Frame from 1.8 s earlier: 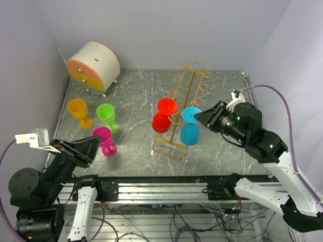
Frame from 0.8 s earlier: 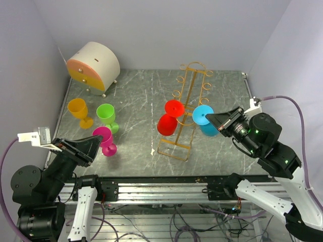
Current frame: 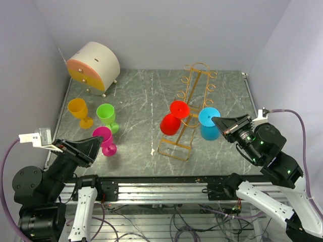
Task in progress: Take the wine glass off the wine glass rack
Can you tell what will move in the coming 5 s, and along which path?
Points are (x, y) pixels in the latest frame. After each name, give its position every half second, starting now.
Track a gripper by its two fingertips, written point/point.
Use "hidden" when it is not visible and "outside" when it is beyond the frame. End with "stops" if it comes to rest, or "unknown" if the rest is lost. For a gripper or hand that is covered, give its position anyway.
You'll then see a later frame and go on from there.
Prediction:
blue wine glass: (209, 125) (206, 129) (204, 125) (204, 121) (226, 109) (183, 105) (158, 110) (156, 119) (144, 120) (133, 124) (128, 124)
robot's left gripper: (99, 136)/(102, 136) (99, 136)/(102, 136) (100, 137)/(103, 137) (100, 137)/(103, 137) (100, 133)/(105, 132) (107, 119)/(109, 120) (107, 112)/(108, 114) (108, 111)/(107, 116) (110, 110)/(107, 115) (107, 123)/(107, 123) (107, 124)/(107, 124)
robot's right gripper: (213, 117)/(214, 118) (212, 120)/(212, 121) (211, 118)/(211, 118) (210, 114)/(210, 115) (234, 103)/(234, 104) (196, 90)/(195, 90) (196, 121)/(195, 121) (196, 126)/(194, 126) (184, 126)/(183, 125) (174, 126)/(168, 123) (187, 138)/(171, 122)

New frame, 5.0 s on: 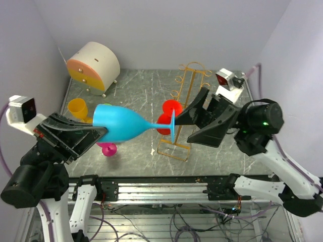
blue wine glass: (128, 124) (94, 110) (54, 137) (58, 138) (67, 133) (75, 133) (78, 133) stops
robot's left gripper: (106, 124)/(106, 124) (73, 84)/(73, 84) (56, 127)/(56, 127) (63, 132)/(63, 132) (71, 122)/(71, 122) (79, 125)/(79, 125) (82, 125)/(83, 125) (74, 115)/(78, 112) (104, 99)/(107, 97) (138, 92)/(141, 90) (158, 107)/(163, 106)
robot's right gripper: (187, 137)/(173, 121) (193, 128)/(194, 116) (192, 130)/(194, 119) (195, 133)/(197, 122) (202, 138)/(203, 126) (205, 139)/(206, 127) (209, 139)/(209, 128) (206, 139)/(207, 128) (200, 134)/(204, 125) (203, 135)/(206, 128) (207, 134)/(210, 127)

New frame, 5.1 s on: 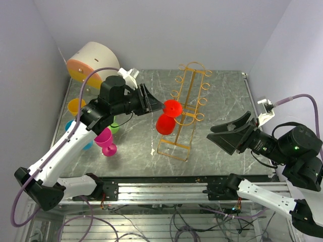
red wine glass: (168, 118) (168, 117) (165, 114) (157, 109) (148, 111) (134, 119) (128, 130) (123, 138) (125, 138) (126, 138) (129, 138)
robot's left gripper: (159, 108)/(164, 107) (164, 109)/(168, 108) (168, 103)/(168, 103) (161, 100)/(161, 100) (152, 106)/(152, 106) (114, 123)/(114, 123) (98, 144)/(98, 144) (95, 150)/(95, 150) (96, 151)/(96, 151) stops
robot's right gripper: (208, 134)/(211, 127) (208, 134)/(211, 128) (209, 134)/(212, 127) (209, 134)/(212, 128) (203, 136)/(206, 129) (185, 140)/(185, 129) (174, 142)/(170, 129) (162, 139)/(155, 124) (163, 140)/(152, 125) (162, 138)/(151, 125) (160, 137)/(152, 128)

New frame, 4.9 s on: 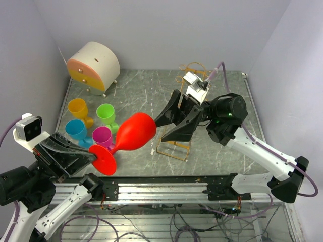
red wine glass: (128, 138) (133, 139) (141, 135) (147, 103) (150, 98) (133, 127) (126, 143) (126, 147) (121, 146) (119, 148) (119, 148)
robot's left gripper: (97, 152)/(97, 152) (100, 152)/(100, 152) (88, 141)/(85, 146) (91, 127)/(95, 126) (82, 125)/(88, 124) (84, 130)/(90, 129) (86, 136)/(91, 135) (86, 141)/(91, 140) (87, 144)/(93, 143) stops
robot's right gripper: (161, 138)/(151, 126) (158, 135)/(155, 132) (166, 139)/(165, 138) (166, 107)/(166, 106) (154, 107)/(154, 106) (135, 136)/(136, 135) (131, 151)/(132, 150) (126, 155)/(127, 154) (121, 151)/(122, 148) (119, 144)/(123, 139) (156, 120)/(163, 114)

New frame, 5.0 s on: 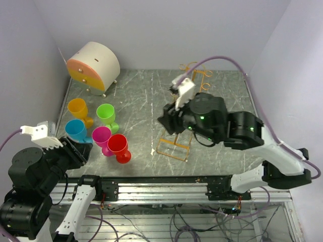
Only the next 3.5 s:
robot's left gripper: (85, 145)/(91, 143) (85, 143)/(90, 141) (80, 146)/(86, 144) (74, 154)/(81, 151) (75, 152)/(82, 150) (90, 138)/(95, 137) (95, 137)/(101, 137) (96, 137)/(101, 136)
robot's right gripper: (159, 118)/(166, 112) (217, 71)/(228, 72) (238, 106)/(248, 109) (222, 124)/(232, 126) (217, 126)/(232, 129) (215, 127)/(231, 129) stops

